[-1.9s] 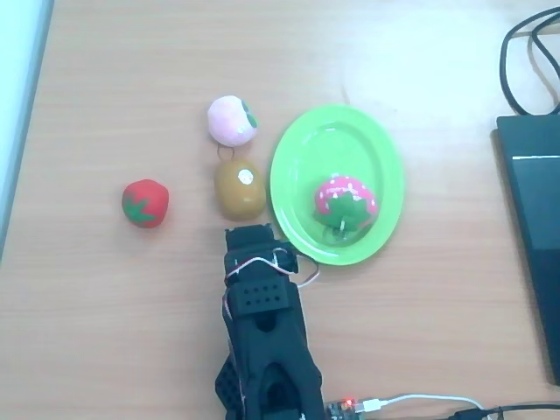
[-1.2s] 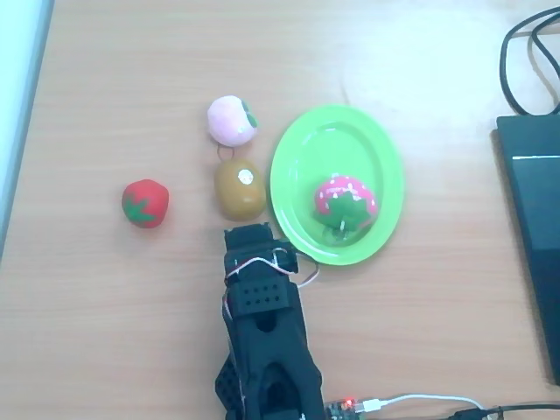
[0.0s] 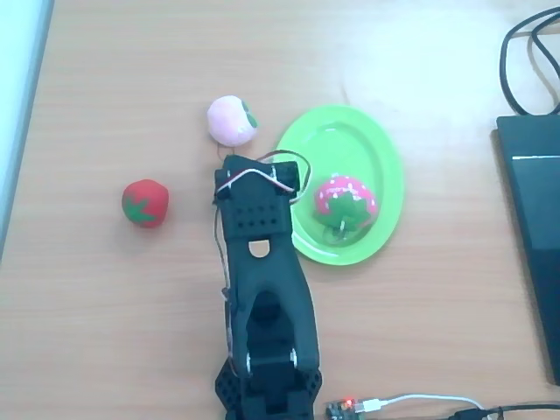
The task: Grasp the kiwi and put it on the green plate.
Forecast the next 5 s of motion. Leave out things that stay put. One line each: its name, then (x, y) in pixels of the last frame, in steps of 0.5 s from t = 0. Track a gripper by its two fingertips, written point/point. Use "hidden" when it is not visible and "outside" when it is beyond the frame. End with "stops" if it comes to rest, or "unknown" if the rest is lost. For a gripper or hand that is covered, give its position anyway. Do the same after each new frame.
gripper: (263, 206)/(261, 205) (267, 184)/(265, 184) (269, 176)/(241, 178) (272, 188)/(226, 191) (276, 186)/(231, 192) (275, 197)/(227, 202) (269, 178)/(219, 183) (270, 183)/(219, 188) (274, 194)/(225, 197) (272, 187)/(224, 190) (272, 186)/(231, 188)

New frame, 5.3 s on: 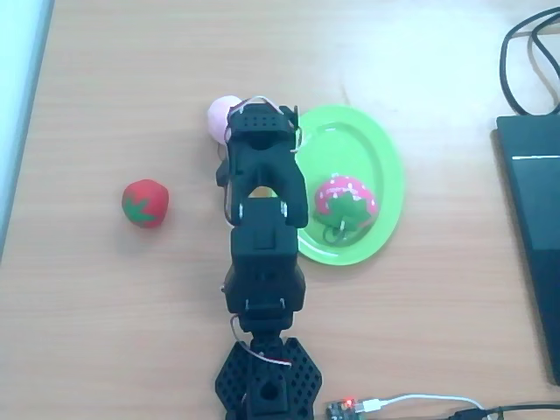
brown toy kiwi: (248, 184) (249, 182) (249, 182) (250, 178) hidden hidden hidden (316, 155) (313, 150) (313, 147) (313, 144)
gripper: (272, 186)/(232, 187) (271, 184)/(236, 185) (269, 184)/(237, 184) (270, 174)/(237, 172) (276, 145)/(243, 139) (315, 151)/(286, 135) (345, 162)/(319, 141) (343, 164)/(321, 143) (339, 164)/(312, 139) (340, 161)/(306, 129) (338, 159)/(301, 123)

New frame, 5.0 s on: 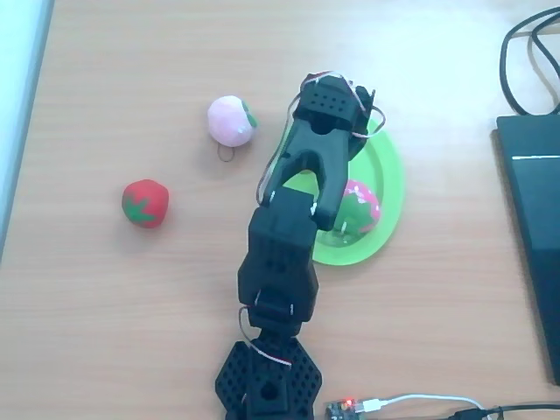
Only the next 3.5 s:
gripper: (338, 159)/(301, 123) (307, 142)/(304, 138) (276, 141)/(276, 141) (257, 172)/(257, 172) (260, 191)/(260, 191) (253, 195)/(253, 194) (255, 225)/(255, 225) (258, 265)/(258, 264)

